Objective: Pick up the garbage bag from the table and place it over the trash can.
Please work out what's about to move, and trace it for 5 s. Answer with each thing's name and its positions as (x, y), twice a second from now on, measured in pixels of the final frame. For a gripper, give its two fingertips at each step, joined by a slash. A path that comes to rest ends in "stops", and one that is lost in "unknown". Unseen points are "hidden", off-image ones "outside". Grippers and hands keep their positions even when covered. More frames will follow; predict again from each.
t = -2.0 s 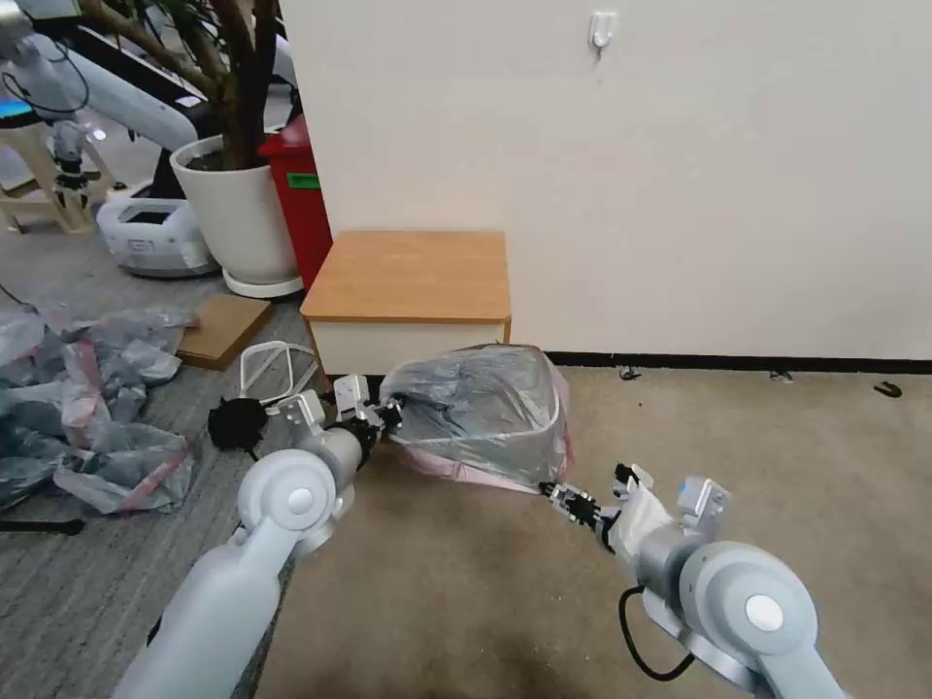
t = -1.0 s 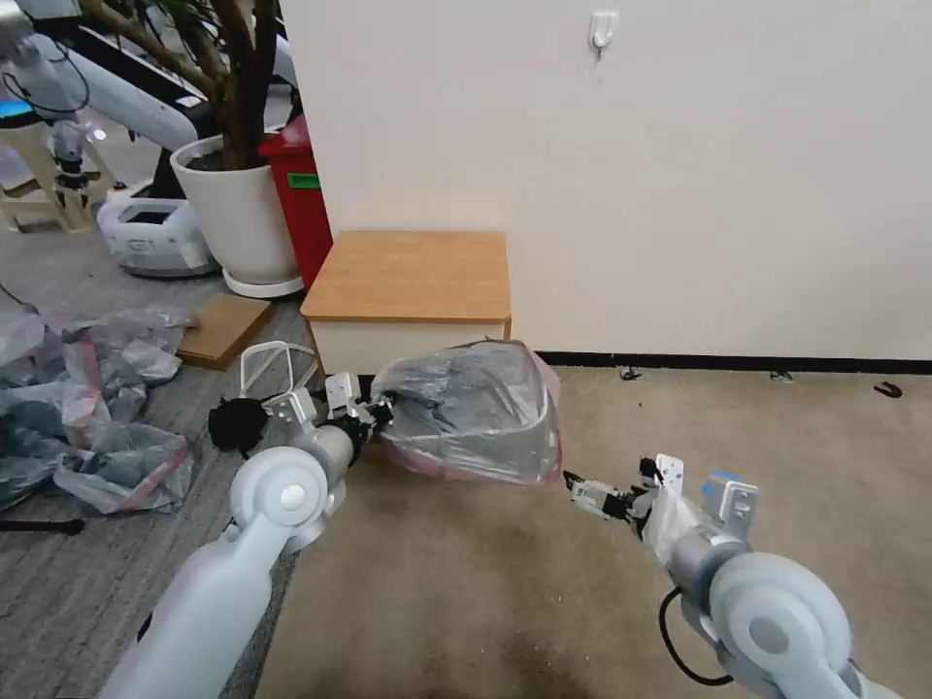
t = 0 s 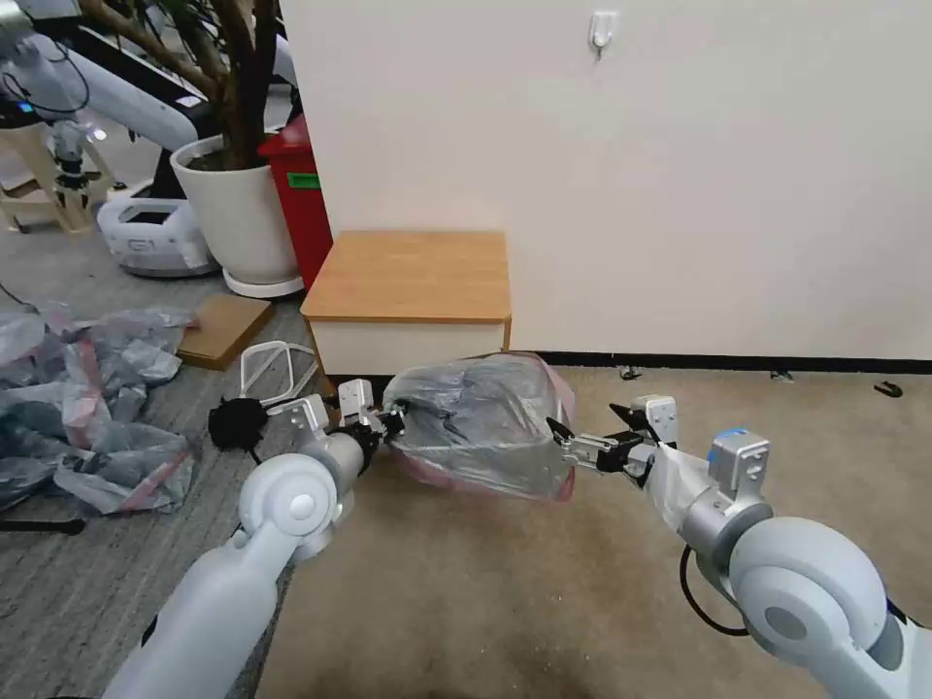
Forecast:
gray translucent garbage bag: (484, 425) (487, 429) (488, 430) (489, 429) (494, 427) (498, 429) (503, 432) (505, 432) (507, 429) (508, 426) (509, 421)
pale green trash can: (478, 433) (483, 435) (484, 435) (486, 435) (488, 433) (492, 435) (497, 438) (501, 437) (502, 433) (504, 430) (506, 424)
robot's left gripper: (406, 404)/(408, 404) (411, 406)/(413, 405) (411, 407)/(413, 407) (413, 405)/(414, 404) (417, 404)/(418, 403) (422, 405)/(424, 404) (426, 407)/(428, 407) (428, 408)/(430, 408) (430, 413)/(432, 413) (433, 406)/(435, 406) (435, 400)/(437, 400)
robot's right gripper: (612, 406)/(550, 419) (625, 410)/(563, 422) (635, 408)/(573, 417) (640, 401)/(576, 413) (640, 400)/(577, 414) (639, 401)/(580, 418) (611, 411)/(581, 422) (596, 416)/(596, 416) (605, 419)/(604, 419) (601, 434)/(601, 434) (589, 443)/(589, 443)

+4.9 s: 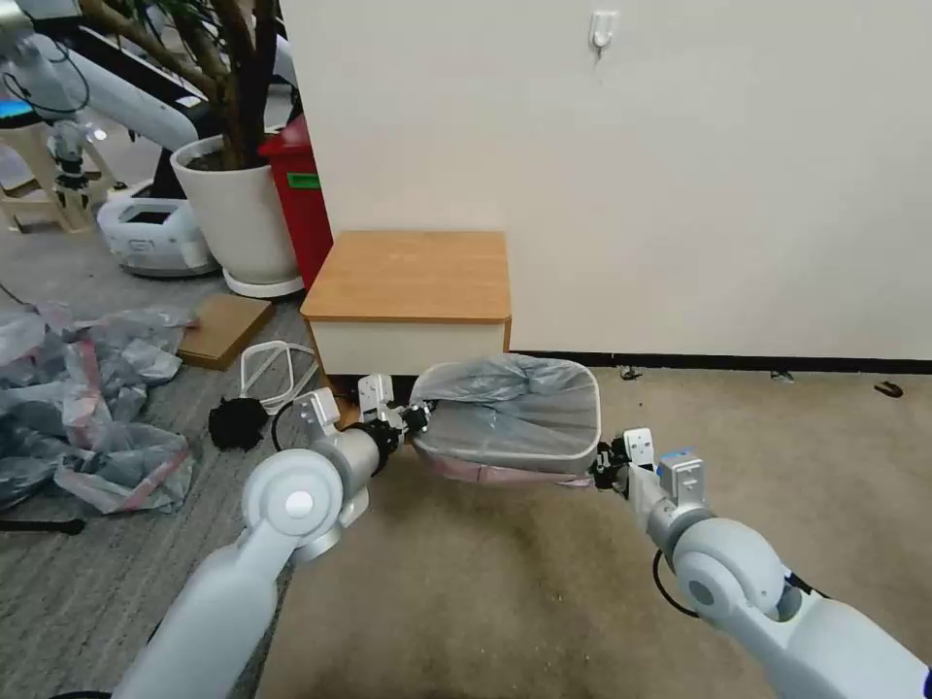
gray translucent garbage bag: (508, 421) (511, 422) (511, 423) (509, 421) (497, 416) (483, 413) (475, 423) (480, 436) (493, 446) (507, 453) (515, 461)
pale green trash can: (505, 424) (508, 425) (509, 425) (506, 423) (494, 417) (480, 417) (473, 426) (478, 439) (491, 449) (504, 458) (512, 466)
robot's left gripper: (435, 399)/(437, 399) (439, 403)/(440, 403) (438, 405)/(439, 404) (438, 404)/(440, 404) (426, 402)/(428, 401) (412, 400)/(414, 400) (406, 411)/(407, 410) (410, 416)/(411, 415) (428, 416)/(430, 416) (446, 417)/(449, 417) (454, 419)/(456, 419)
robot's right gripper: (591, 442)/(590, 442) (590, 443)/(589, 443) (587, 443)/(587, 443) (596, 438)/(591, 439) (623, 431)/(587, 436) (657, 422)/(596, 432) (711, 376)/(643, 396) (646, 344)/(599, 371) (557, 418)/(552, 427) (560, 471)/(560, 471) (532, 460)/(532, 461)

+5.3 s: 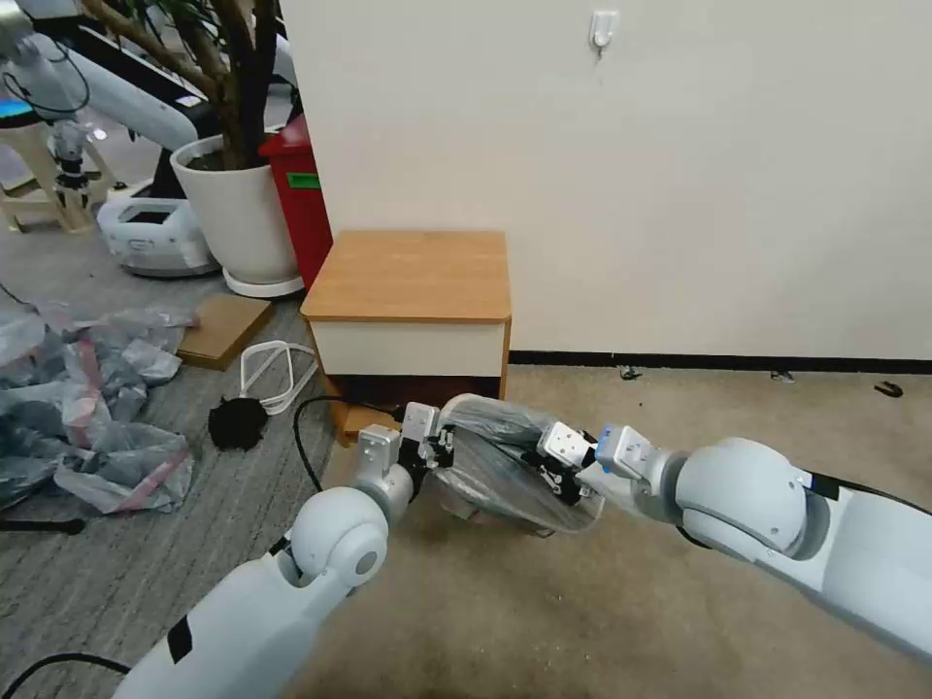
gray translucent garbage bag: (517, 463) (516, 462) (522, 466) (534, 471) (538, 474) (540, 474) (541, 474) (543, 474) (543, 470) (542, 463) (540, 456)
pale green trash can: (514, 467) (513, 466) (520, 469) (531, 474) (535, 477) (537, 477) (538, 477) (540, 477) (540, 473) (539, 466) (537, 459)
robot's left gripper: (454, 420)/(456, 420) (451, 416)/(453, 416) (461, 421)/(463, 421) (476, 425)/(478, 425) (483, 427)/(485, 428) (484, 426)/(486, 426) (485, 423)/(486, 424) (485, 424)/(487, 424) (483, 420)/(485, 420) (478, 413)/(480, 413) (478, 414)/(480, 414)

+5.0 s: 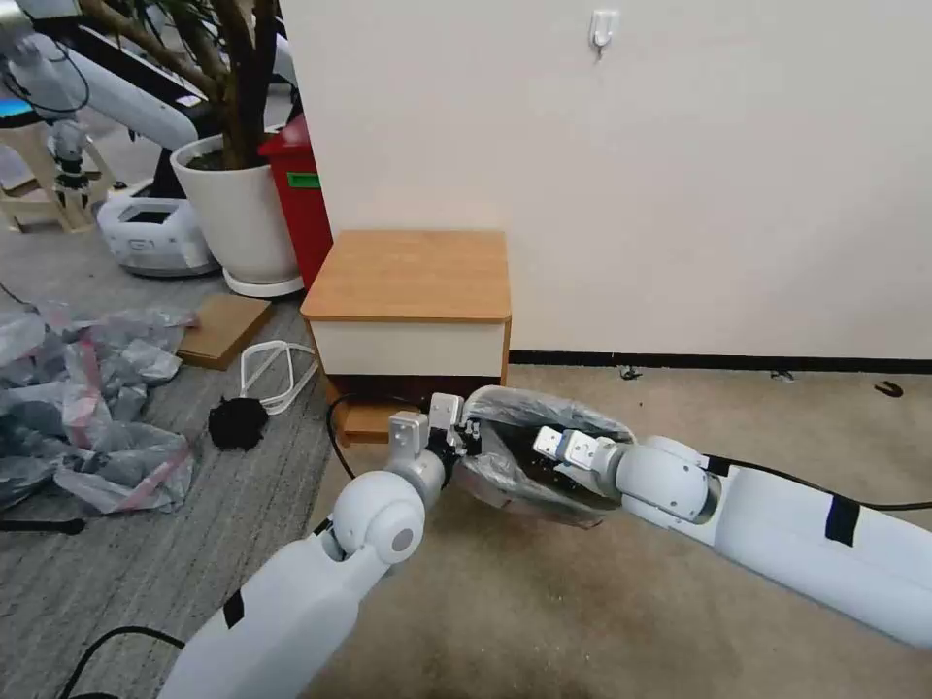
gray translucent garbage bag: (540, 456) (542, 451) (542, 455) (520, 483) (485, 530) (485, 537) stops
pale green trash can: (537, 459) (539, 454) (540, 458) (518, 488) (486, 534) (486, 542) stops
robot's left gripper: (478, 414)/(480, 414) (480, 410)/(482, 411) (476, 420)/(478, 420) (449, 453)/(451, 453) (415, 502)/(417, 502) (418, 513)/(419, 513) (405, 519)/(437, 513) (399, 520)/(445, 511) (376, 490)/(425, 485) (263, 371)/(329, 375) (213, 419)/(291, 417)
robot's right gripper: (539, 451)/(539, 452) (553, 442)/(553, 443) (578, 402)/(578, 402) (683, 267)/(683, 268) (723, 293)/(690, 293) (738, 306)/(664, 306) (741, 306)/(663, 307) (741, 303)/(674, 304) (762, 303)/(685, 304) (801, 336)/(703, 347) (715, 401)/(631, 411)

